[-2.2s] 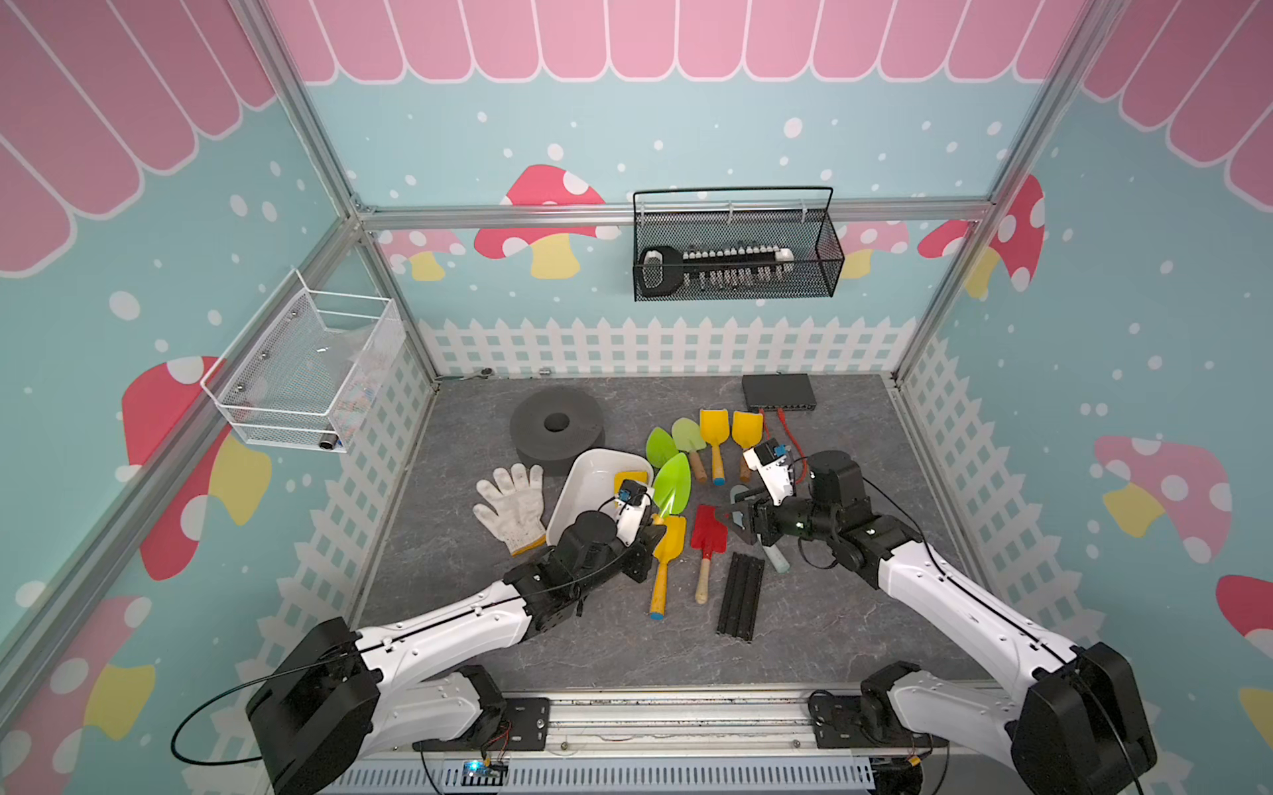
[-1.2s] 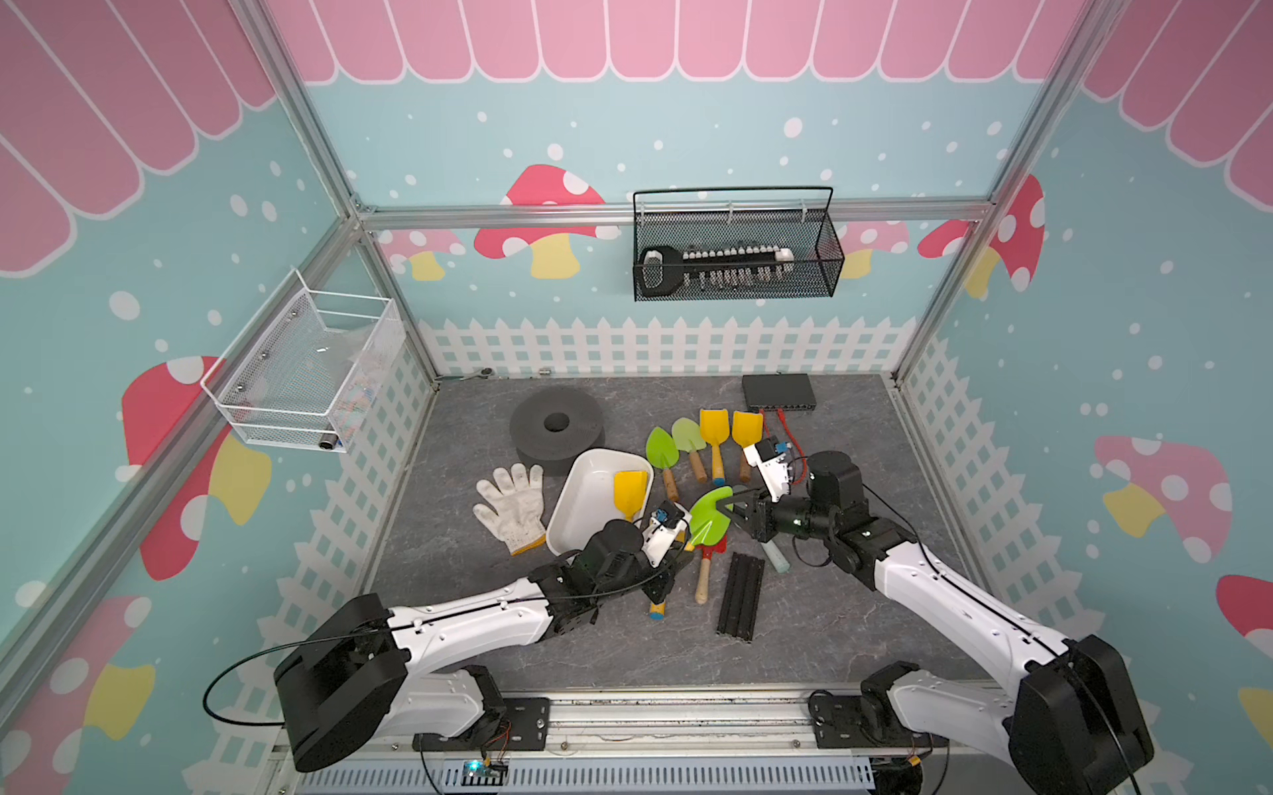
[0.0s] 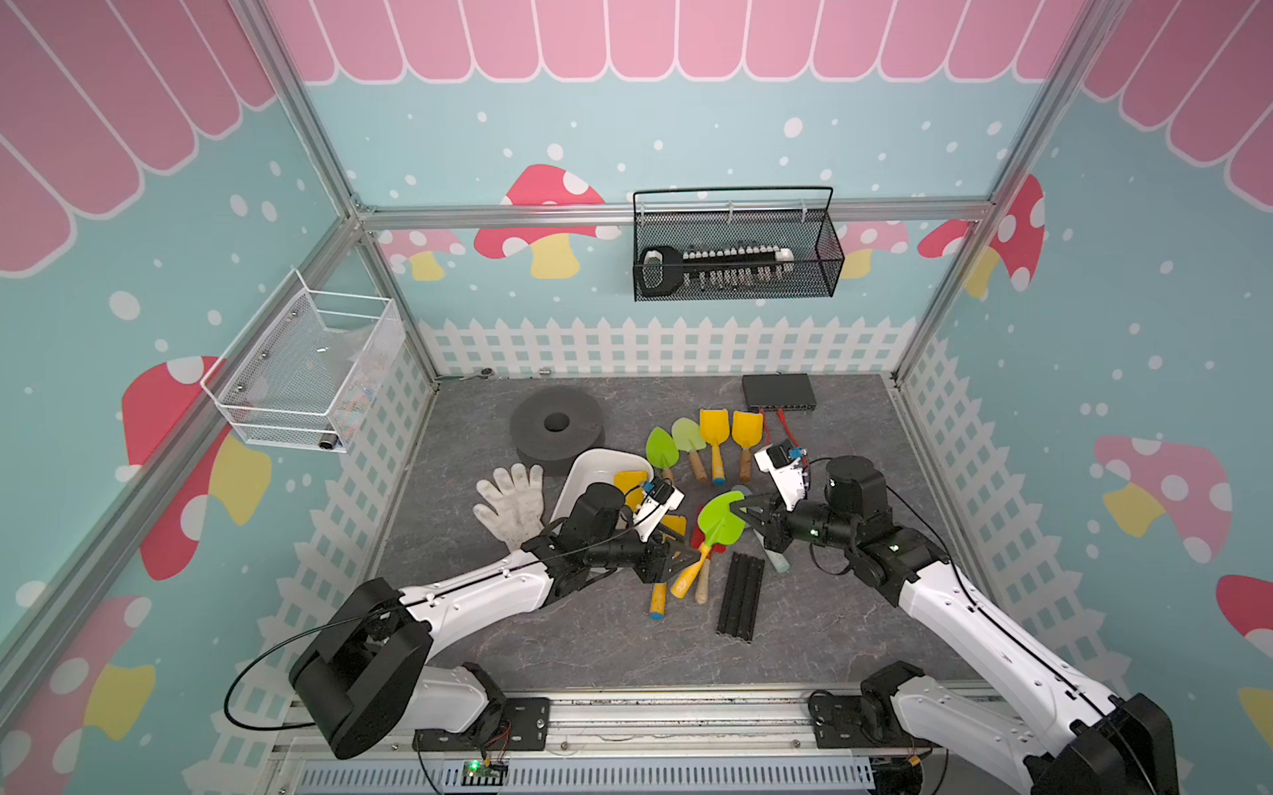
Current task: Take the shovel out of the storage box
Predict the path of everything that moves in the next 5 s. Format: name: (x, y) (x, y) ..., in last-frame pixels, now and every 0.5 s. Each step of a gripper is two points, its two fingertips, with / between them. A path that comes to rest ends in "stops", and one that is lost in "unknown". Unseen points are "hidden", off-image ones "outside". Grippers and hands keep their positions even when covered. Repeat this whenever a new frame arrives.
green pointed shovel with yellow handle: (710, 541) (724, 527) (724, 513) (718, 499) (708, 490) (706, 487) (704, 487) (706, 485) (726, 483) (761, 490) (789, 502)
robot's left gripper: (685, 542)/(699, 558) (697, 563)/(707, 577) (704, 576)/(707, 582) (697, 553)/(703, 559) (696, 543)/(704, 549) (696, 538)/(704, 544) (698, 539)/(706, 545) (699, 543)/(717, 558) (676, 532)/(694, 543) (652, 529)/(673, 536) (650, 530)/(671, 536)
robot's right gripper: (732, 506)/(733, 505) (750, 495)/(751, 494) (754, 489)/(757, 487) (750, 497)/(771, 485) (731, 515)/(754, 508) (698, 521)/(719, 516) (685, 509)/(697, 507) (689, 507)/(699, 505) (721, 503)/(730, 500) (762, 509)/(772, 508) (793, 525)/(803, 525)

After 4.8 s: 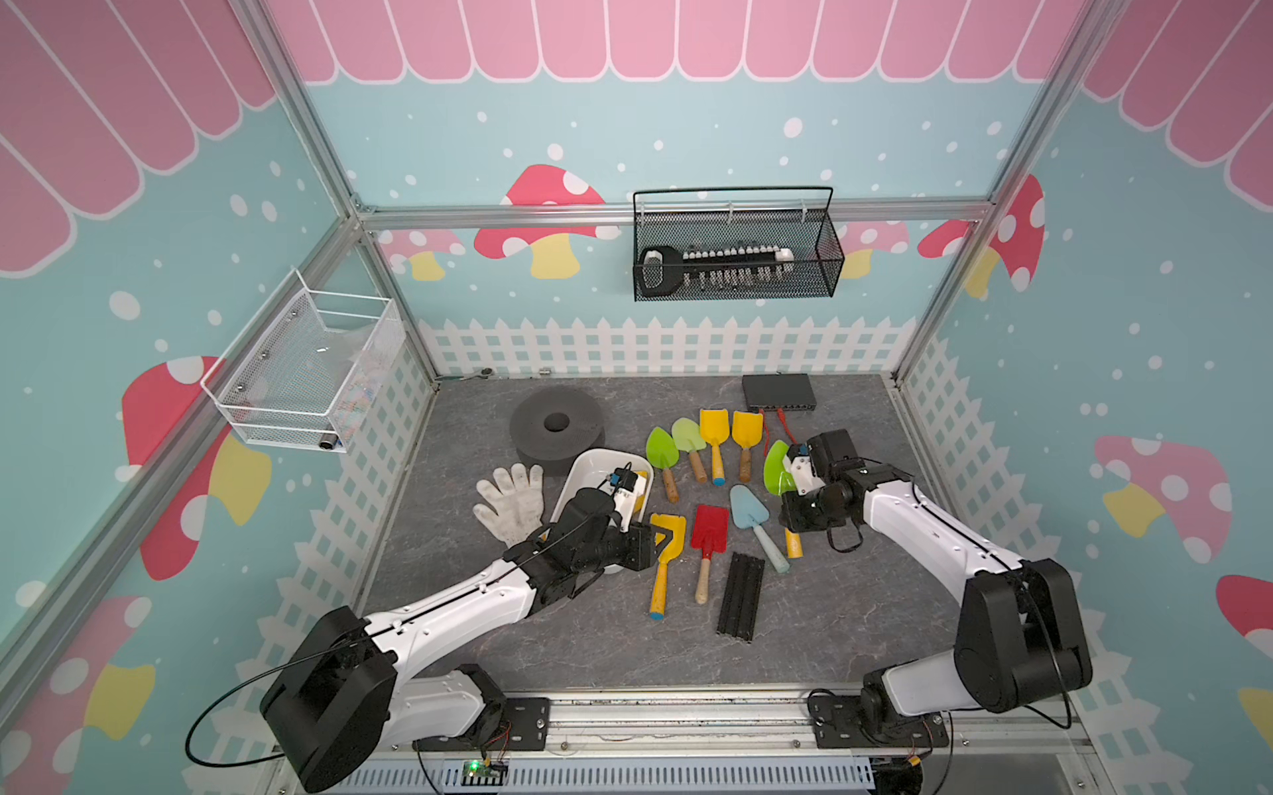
green pointed shovel with yellow handle: (784, 497) (798, 511) stops
robot's left gripper: (650, 530)/(671, 535) (648, 531)/(670, 537) (648, 532)/(669, 538) (648, 533)/(669, 538) (642, 529)/(665, 534) (615, 514)/(640, 517) (597, 523)/(622, 522) (608, 531)/(629, 530) (610, 524)/(629, 523) (612, 522)/(619, 522) (605, 521)/(612, 521)
robot's right gripper: (782, 520)/(792, 519) (797, 534)/(806, 533) (792, 538)/(803, 538) (789, 536)/(809, 536) (797, 512)/(823, 512) (765, 511)/(788, 508) (712, 508)/(734, 500) stops

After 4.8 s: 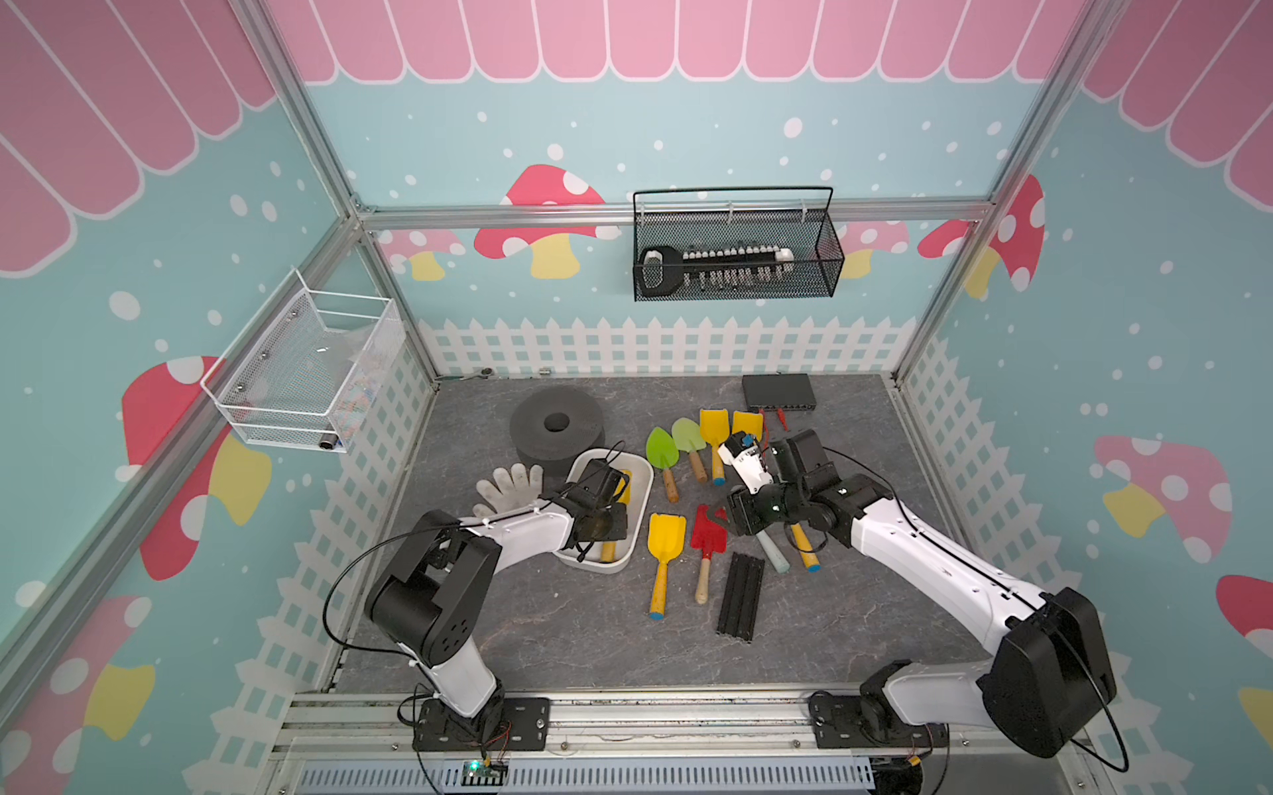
yellow square shovel: (613, 515) (603, 504) (599, 494) (640, 499) (671, 505) (684, 512) (694, 517) (709, 504) (721, 498) stops
robot's left gripper: (610, 523)/(617, 523) (602, 514)/(609, 513) (599, 504)/(607, 504) (640, 510)/(647, 513) (673, 523)/(679, 526) (690, 533)/(696, 537) (688, 531)/(700, 539) (685, 530)/(707, 547) (694, 541)/(709, 558) (705, 554)/(709, 560) (703, 549)/(707, 554)
robot's right gripper: (708, 514)/(728, 503) (707, 513)/(727, 502) (709, 511)/(730, 500) (712, 505)/(733, 495) (714, 483)/(734, 480) (707, 485)/(719, 484) (715, 483)/(718, 483) (727, 467)/(729, 467) (749, 457)/(750, 456) (742, 455)/(744, 454) (741, 456)/(755, 449)

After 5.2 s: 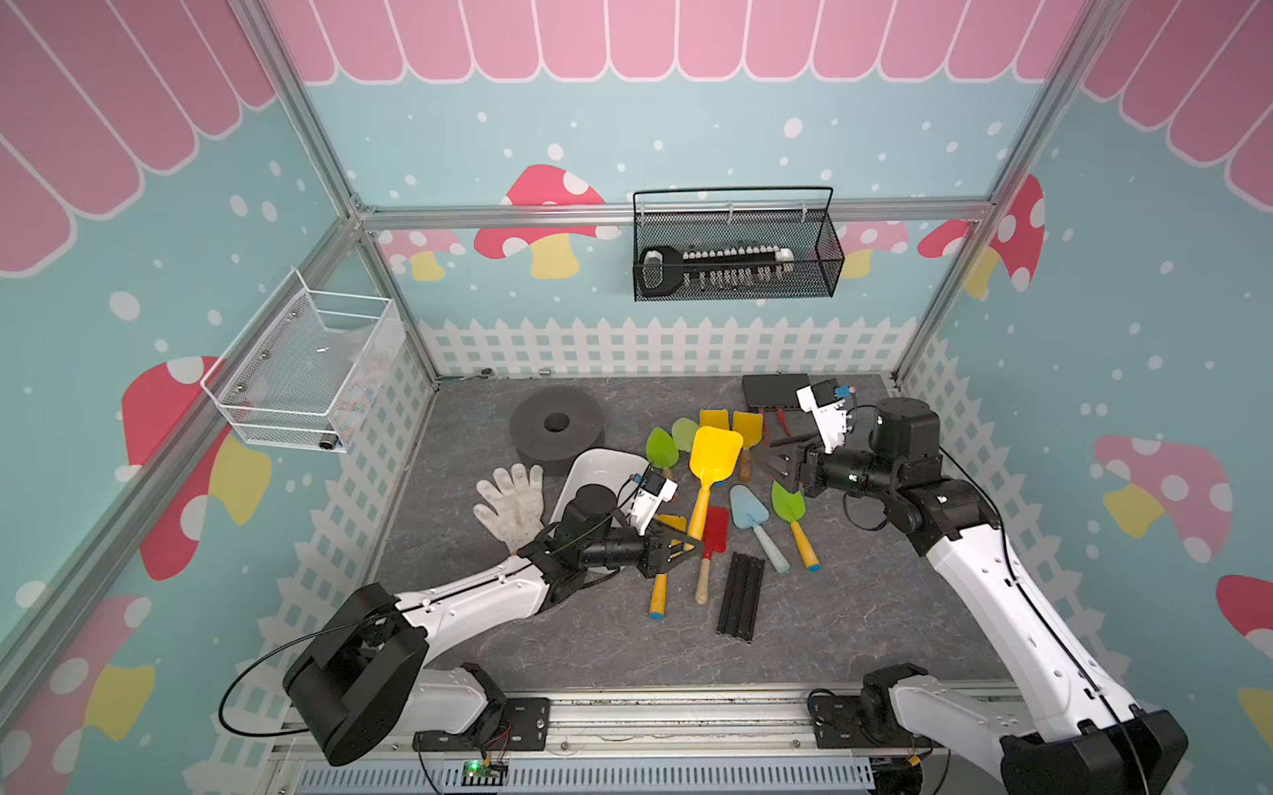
yellow square shovel: (708, 485) (684, 477) (678, 471) (678, 471) (677, 470) (676, 469) (670, 469) (714, 449) (772, 463) (796, 489) (818, 499)
robot's left gripper: (695, 542)/(701, 547) (680, 529)/(687, 532) (676, 524)/(683, 527) (676, 522)/(683, 525) (676, 522)/(684, 525) (676, 524)/(684, 526) (673, 522)/(686, 527) (658, 522)/(679, 527) (646, 520)/(669, 525) stops
robot's right gripper: (753, 455)/(771, 447) (748, 485)/(771, 478) (700, 503)/(726, 494) (675, 495)/(698, 489) (666, 493)/(684, 489) (663, 495)/(678, 491) (665, 494)/(676, 491) (708, 474)/(719, 472) (769, 490)/(780, 488) (798, 514)/(808, 513) (818, 521)/(829, 521)

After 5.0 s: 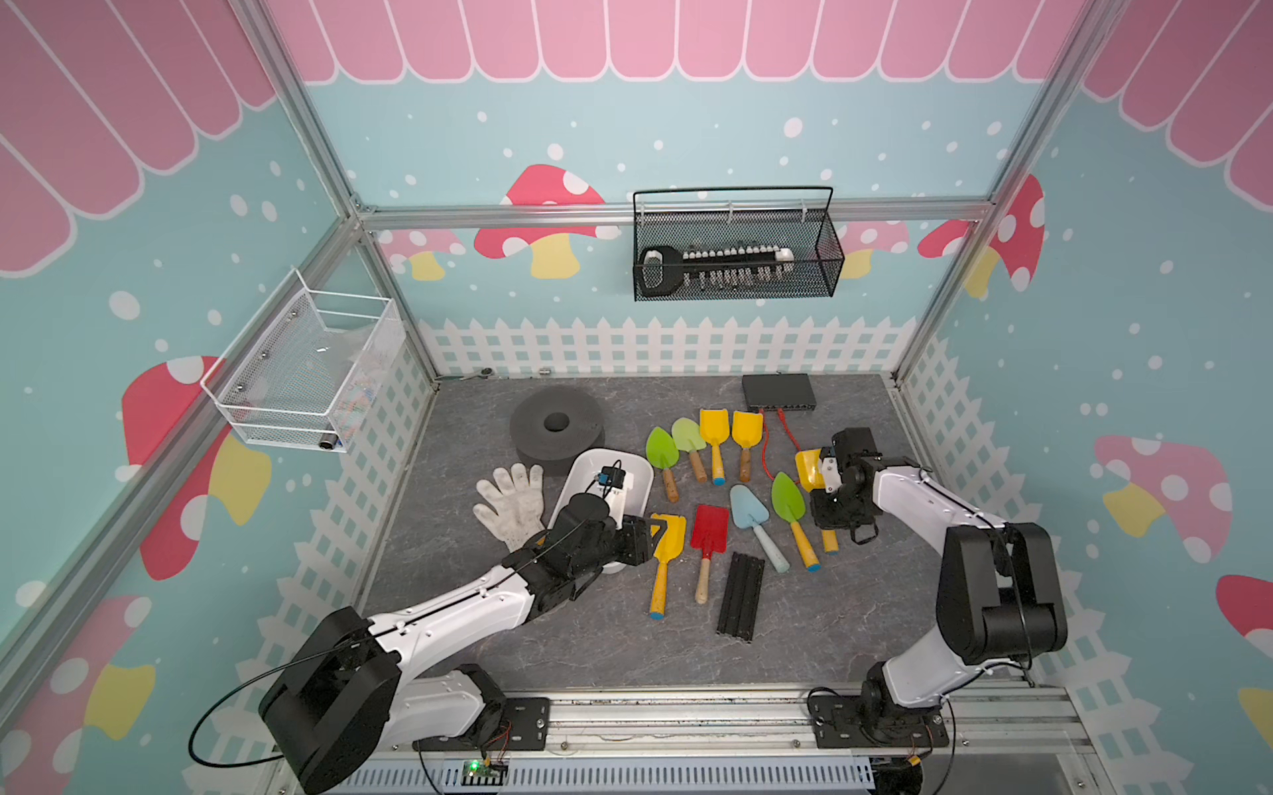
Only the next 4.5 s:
robot's left gripper: (642, 521)/(666, 526) (641, 521)/(665, 525) (641, 520)/(665, 524) (629, 513)/(659, 519) (585, 480)/(633, 483) (473, 476)/(525, 464) (467, 484)/(517, 472) (477, 483)/(525, 473) stops
robot's right gripper: (818, 521)/(829, 521) (815, 531)/(825, 532) (810, 528)/(830, 529) (820, 506)/(851, 507) (813, 481)/(864, 481) (815, 478)/(865, 473) (809, 477)/(858, 468) (803, 500)/(850, 491) (800, 482)/(847, 471) (800, 485)/(846, 474)

